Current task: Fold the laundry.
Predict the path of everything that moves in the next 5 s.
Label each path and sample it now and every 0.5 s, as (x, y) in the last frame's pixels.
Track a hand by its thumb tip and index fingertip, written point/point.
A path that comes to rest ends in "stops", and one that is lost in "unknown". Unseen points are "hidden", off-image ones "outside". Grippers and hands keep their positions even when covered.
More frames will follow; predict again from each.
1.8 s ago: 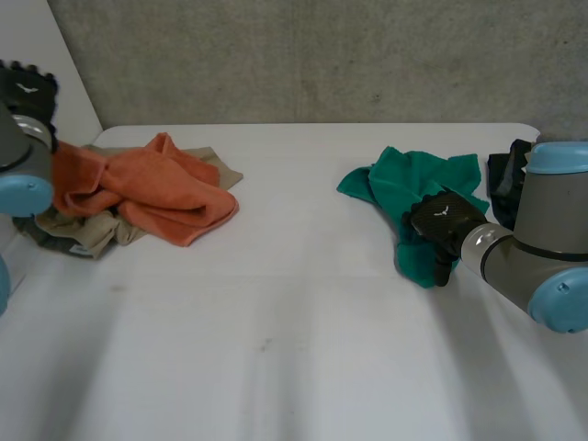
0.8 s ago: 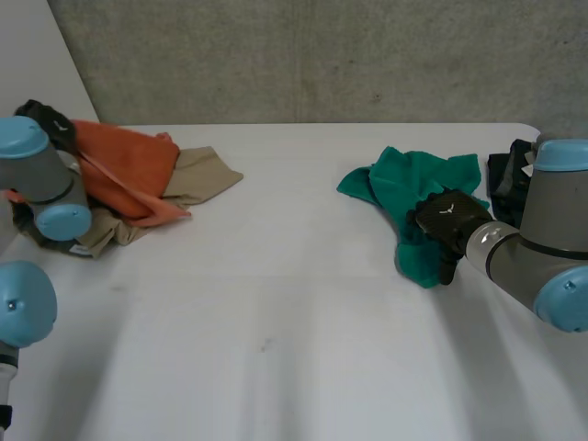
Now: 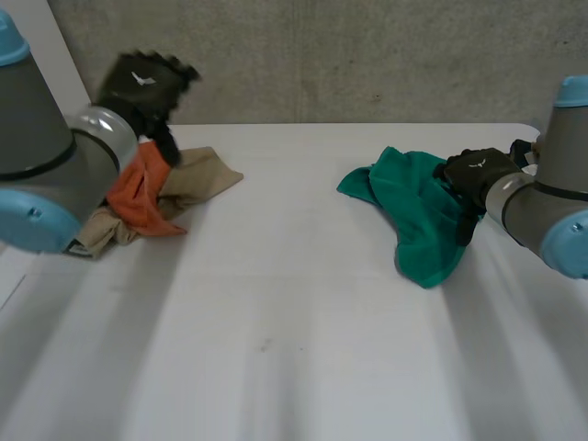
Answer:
green towel: (418, 205) (403, 213) (346, 248) (319, 262) (292, 276) (277, 285) (278, 285) (280, 284) (280, 272) (292, 252) (307, 230)
left robot hand: (175, 163) (246, 227) (270, 222) (275, 257) (281, 292) (240, 318) (198, 340) (229, 333) (165, 232) (163, 208) (179, 207)
right robot hand: (462, 243)/(435, 174) (414, 225)/(402, 182) (360, 131)/(347, 108) (382, 173)/(365, 149) (405, 214)/(383, 189) (429, 247)/(405, 204) (435, 260)/(411, 199) (409, 265)/(387, 223) (402, 267)/(383, 248) (411, 263)/(388, 234) (424, 258)/(395, 211)

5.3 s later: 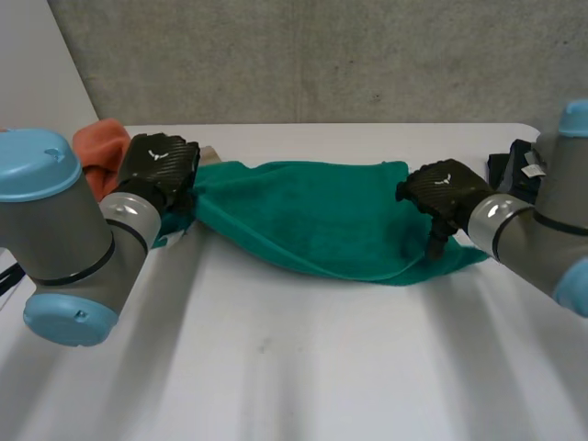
green towel: (316, 217) (327, 223) (322, 220) (326, 294) (335, 55) (308, 118) (323, 208) (323, 218) (322, 266) (323, 273) (324, 247)
left robot hand: (188, 206) (175, 201) (169, 194) (150, 337) hidden (158, 154) (157, 246) (146, 255) (125, 300) (133, 274) (164, 190)
right robot hand: (432, 255)/(399, 198) (464, 271)/(434, 227) (447, 288)/(434, 266) (556, 374)/(522, 354) outside (487, 156)/(475, 140) (494, 259)/(480, 239) (502, 270)/(485, 250) (535, 308)/(508, 292) (530, 281)/(502, 264) (489, 218)/(466, 179)

